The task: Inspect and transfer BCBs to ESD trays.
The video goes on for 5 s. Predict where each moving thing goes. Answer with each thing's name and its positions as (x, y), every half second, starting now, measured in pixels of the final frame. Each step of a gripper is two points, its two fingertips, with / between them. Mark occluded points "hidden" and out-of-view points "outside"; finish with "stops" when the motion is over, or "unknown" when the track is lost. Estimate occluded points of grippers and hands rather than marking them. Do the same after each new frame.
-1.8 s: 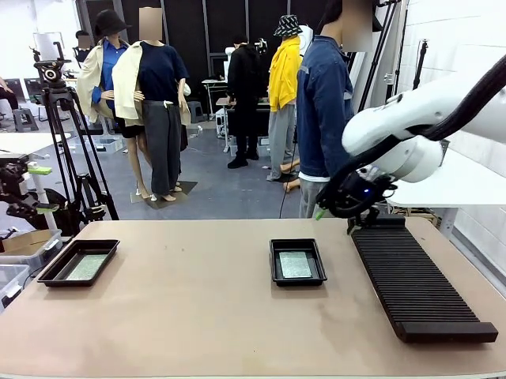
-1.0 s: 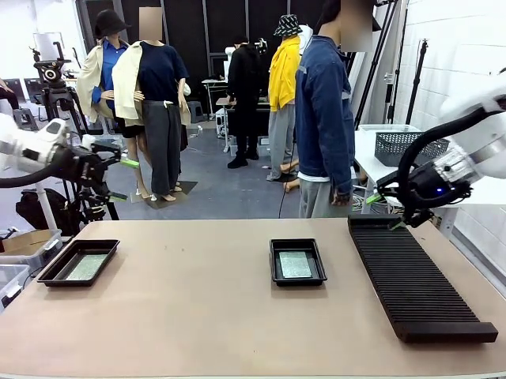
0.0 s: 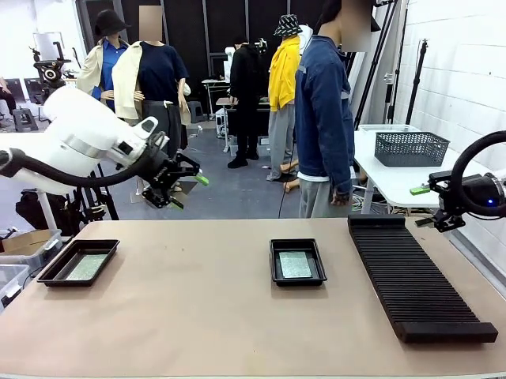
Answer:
robot's left gripper: (206, 183)/(183, 206) (231, 203)/(203, 220) (253, 220)/(223, 233) (267, 233)/(237, 244) (283, 242)/(253, 252) (286, 248)/(257, 258) (288, 254)/(259, 264) (287, 259)/(268, 265) (280, 263)/(275, 265) stops

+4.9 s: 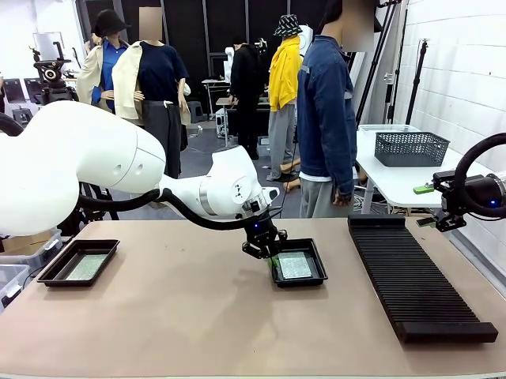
black tray with green circuit board: (296, 262) (279, 263) (261, 264) (244, 264) (228, 265) (209, 263) (191, 263) (173, 264) (156, 264) (145, 264) (142, 264)
robot's left gripper: (277, 265)/(276, 265) (267, 264)/(266, 264) (244, 268)/(243, 269) (226, 265)/(225, 265) (210, 266)/(209, 266) (189, 263)/(189, 264) (172, 265)/(171, 265) (152, 267)/(151, 267) (134, 267)/(133, 267) (125, 266)/(124, 267) (127, 265)/(117, 266)

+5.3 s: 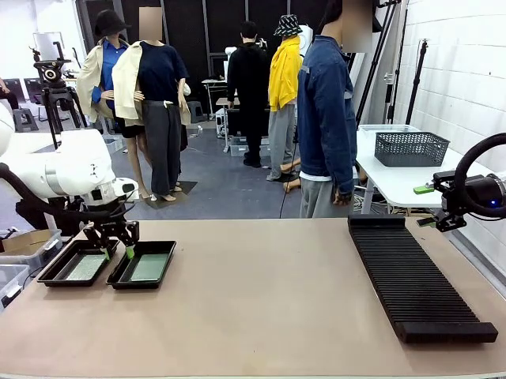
robot's left gripper: (130, 258)/(112, 259) (134, 245)/(104, 247) (134, 245)/(104, 247) (134, 245)/(104, 247) (134, 245)/(104, 247) (136, 241)/(106, 245) (110, 223)/(84, 238) (81, 206)/(68, 231) (65, 195)/(62, 225) (58, 193)/(57, 224) (58, 194)/(57, 225)

